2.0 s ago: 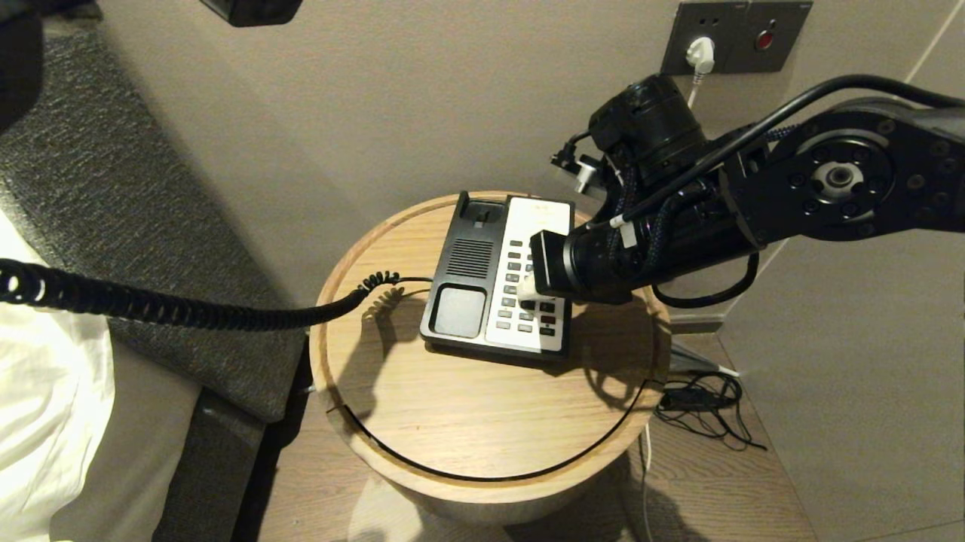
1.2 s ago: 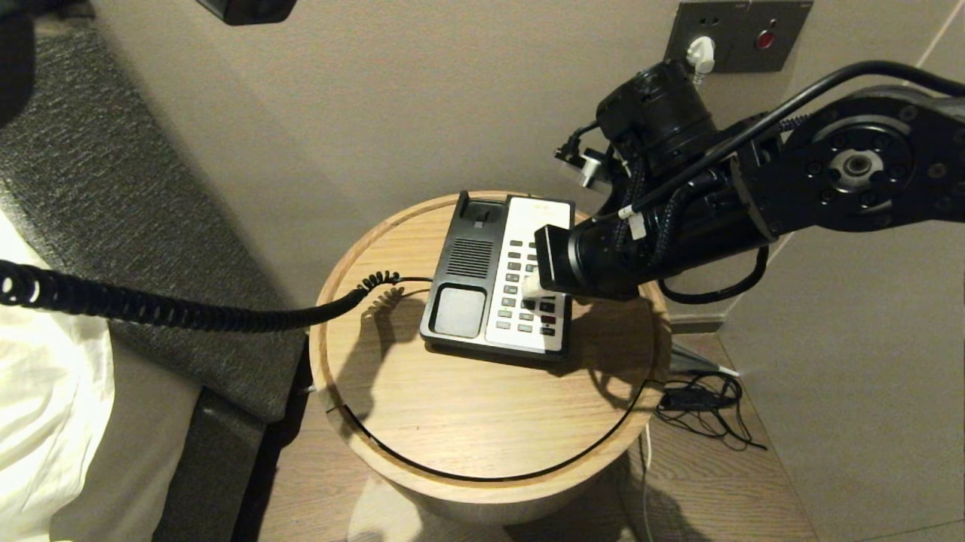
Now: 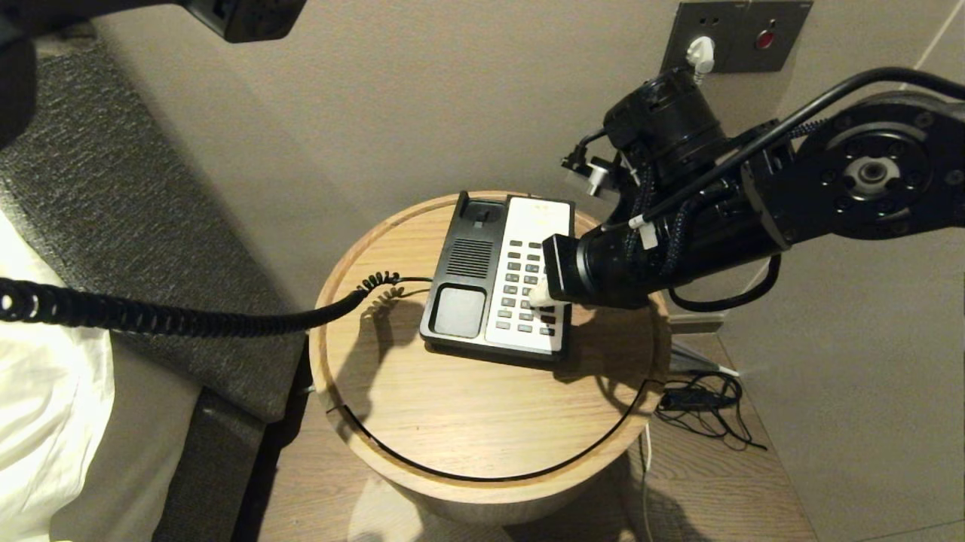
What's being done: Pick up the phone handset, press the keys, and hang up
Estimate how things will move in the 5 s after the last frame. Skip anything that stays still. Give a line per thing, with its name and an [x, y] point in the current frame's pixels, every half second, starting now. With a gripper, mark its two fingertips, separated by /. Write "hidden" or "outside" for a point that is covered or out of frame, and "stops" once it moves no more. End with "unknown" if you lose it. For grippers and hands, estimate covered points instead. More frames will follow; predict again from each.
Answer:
black phone handset: [87, 29] [96, 40] [96, 42] [96, 43] [96, 44] [104, 52] [172, 152] [315, 187] [427, 233] [455, 253] [463, 257]
robot's left gripper: [97, 43]/outside [103, 51]/outside [107, 56]/outside [108, 59]/outside [101, 57]/outside [105, 64]/outside [193, 148]/[218, 107] [316, 169]/[356, 155] [409, 210]/[449, 210] [440, 215]/[476, 220] [442, 227]/[477, 232]
robot's right gripper: [518, 311]/[519, 311] [534, 324]/[536, 324] [542, 341]/[544, 341] [534, 342]/[536, 342] [532, 346]/[534, 346] [553, 313]/[555, 313] [737, 196]/[738, 198] outside outside stops

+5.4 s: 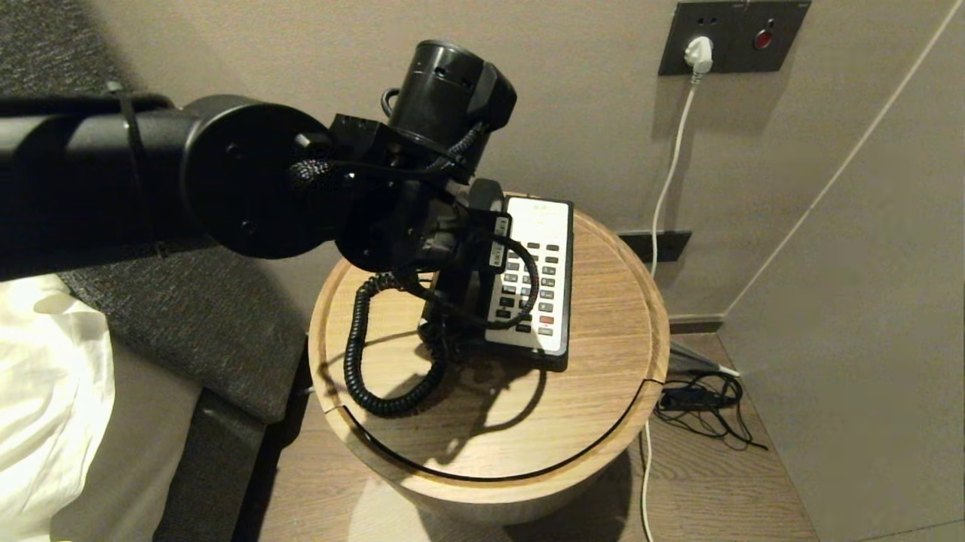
robot's left gripper: [447, 240]/[481, 246] [452, 245]/[486, 251] [450, 244]/[490, 250] [430, 236]/[502, 246] [412, 226]/[495, 237] [412, 220]/[459, 225] [325, 195]/[329, 194] [221, 119]/[225, 117] [162, 88]/[165, 84] [108, 67]/[110, 63] [107, 79]/[109, 75]
robot's right gripper: outside outside outside outside outside outside outside [730, 145]/[731, 147] [551, 265]/[553, 265] [544, 316]/[546, 316] [533, 336]/[535, 337]

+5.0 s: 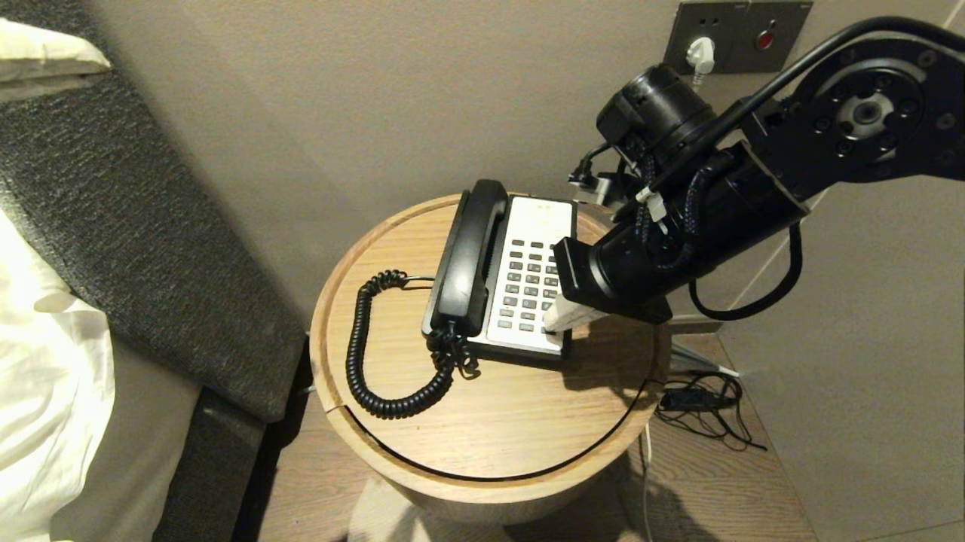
robot's left gripper: [107, 79]/[109, 75] [108, 84]/[111, 80] [99, 86]/[101, 81] [83, 150]/[86, 146] outside outside outside outside outside outside outside
robot's right gripper: [533, 336]/[535, 337] [528, 339]/[530, 339] [532, 335]/[533, 335] [580, 285]/[582, 286] [871, 260]/[872, 261] outside outside outside outside outside outside

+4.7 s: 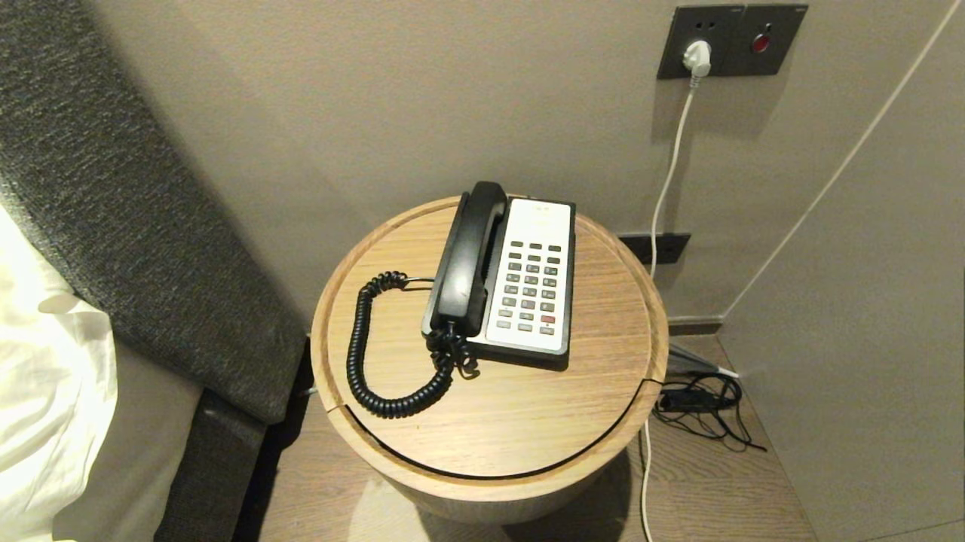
black phone handset: [469, 259] [469, 259] [469, 259] [469, 259] [469, 259] [469, 259] [469, 259] [470, 264] [472, 278] [473, 292] [473, 296]

